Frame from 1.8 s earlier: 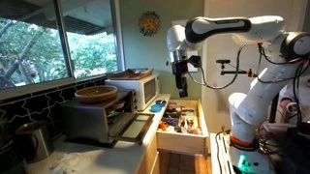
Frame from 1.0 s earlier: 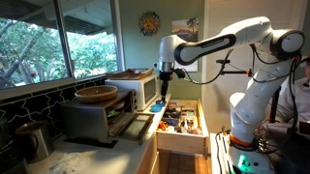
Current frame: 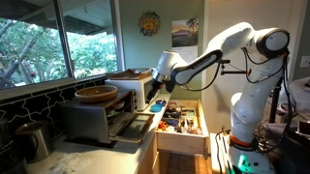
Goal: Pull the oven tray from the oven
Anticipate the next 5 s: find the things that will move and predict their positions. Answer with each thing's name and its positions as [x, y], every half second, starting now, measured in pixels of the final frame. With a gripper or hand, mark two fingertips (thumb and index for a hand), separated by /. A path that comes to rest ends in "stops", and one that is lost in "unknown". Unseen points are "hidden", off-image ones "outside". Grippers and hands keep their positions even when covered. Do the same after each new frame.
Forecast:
operator's hand: [284, 105]/[284, 111] [283, 114]/[282, 118] [283, 116]/[282, 120] [284, 106]/[286, 111] [288, 115]/[290, 119] [294, 109]/[296, 113] [297, 111]/[299, 116] [299, 115]/[302, 119] [301, 115]/[303, 119] [300, 112]/[304, 116] [301, 113]/[304, 117]
gripper: [152, 97]/[148, 103] [150, 95]/[145, 102] [144, 97]/[139, 102] [142, 105]/[136, 109] [139, 103]/[133, 107] [131, 108]/[126, 113] [129, 107]/[124, 112] [126, 107]/[121, 112] [123, 109]/[118, 114] [124, 111]/[118, 117] [128, 113]/[122, 119]

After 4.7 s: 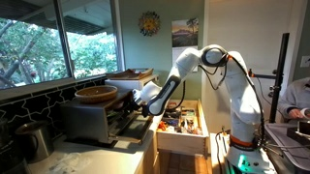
wire oven tray: [109, 116] [109, 116] [109, 116] [109, 116] [109, 116] [109, 116] [110, 117] [112, 117] [117, 118] [122, 119] [124, 119]
small green bowl: [112, 114] [112, 114] [112, 114] [112, 114] [112, 114] [112, 114] [112, 114] [115, 115] [120, 115] [125, 116] [127, 116]
small pink cup: [118, 106] [118, 106] [118, 106] [118, 106] [118, 106] [118, 106] [118, 106] [121, 106] [126, 105] [131, 106] [133, 106]
operator's hand: [300, 111]/[304, 116] [302, 113]/[305, 117] [303, 115]/[306, 119] [302, 118]/[304, 121] [301, 120]/[303, 123] [301, 119]/[304, 122] [303, 112]/[306, 116] [301, 107]/[305, 112] [300, 104]/[304, 110] [299, 102]/[303, 108] [298, 100]/[302, 105]
gripper: [126, 113]/[121, 119] [126, 110]/[121, 116] [125, 108]/[119, 114] [122, 109]/[117, 116] [120, 109]/[115, 116] [119, 110]/[114, 117] [120, 111]/[115, 118] [127, 112]/[122, 119] [133, 113]/[127, 119] [139, 114]/[134, 121] [140, 112]/[134, 119]

